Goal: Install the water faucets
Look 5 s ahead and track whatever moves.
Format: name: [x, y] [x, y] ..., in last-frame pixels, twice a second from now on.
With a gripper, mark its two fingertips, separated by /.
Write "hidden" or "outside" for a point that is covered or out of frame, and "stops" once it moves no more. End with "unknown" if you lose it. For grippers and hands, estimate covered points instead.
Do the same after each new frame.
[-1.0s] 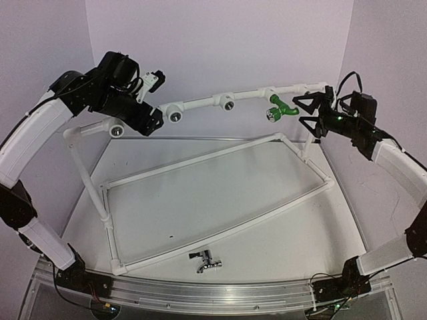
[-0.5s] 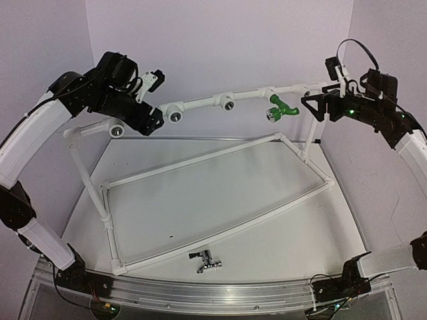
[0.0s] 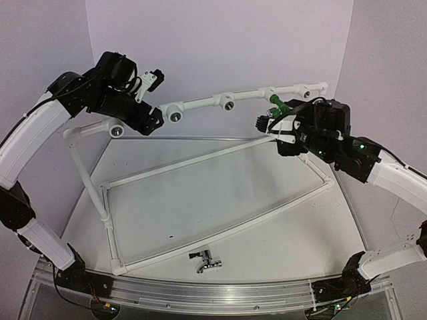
robot's right gripper: [278, 136]/[287, 103] [275, 121]/[282, 100] [273, 113]/[281, 103] [279, 105]/[289, 101] [286, 101]/[291, 105] [285, 106]/[288, 118] [288, 103]/[294, 124] [305, 98]/[326, 86] [290, 135]/[297, 102] [282, 120]/[286, 98] [280, 112]/[288, 100]

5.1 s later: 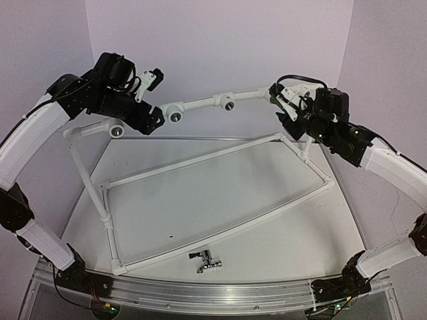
robot's left gripper: [142, 110]/[164, 124] [142, 110]/[163, 124] [142, 110]/[163, 124] [142, 110]/[163, 124] [142, 110]/[163, 124] [142, 110]/[163, 124] [142, 110]/[163, 124] [141, 110]/[163, 124] [141, 110]/[164, 124] [142, 110]/[165, 124] [118, 88]/[145, 94]
robot's right gripper: [277, 114]/[287, 104] [270, 110]/[285, 103] [274, 118]/[292, 97] [280, 117]/[288, 104] [281, 111]/[285, 105] [279, 111]/[285, 106] [278, 111]/[284, 108] [277, 110]/[283, 109] [270, 114]/[291, 103] [286, 94]/[311, 82] [304, 83]/[329, 75]

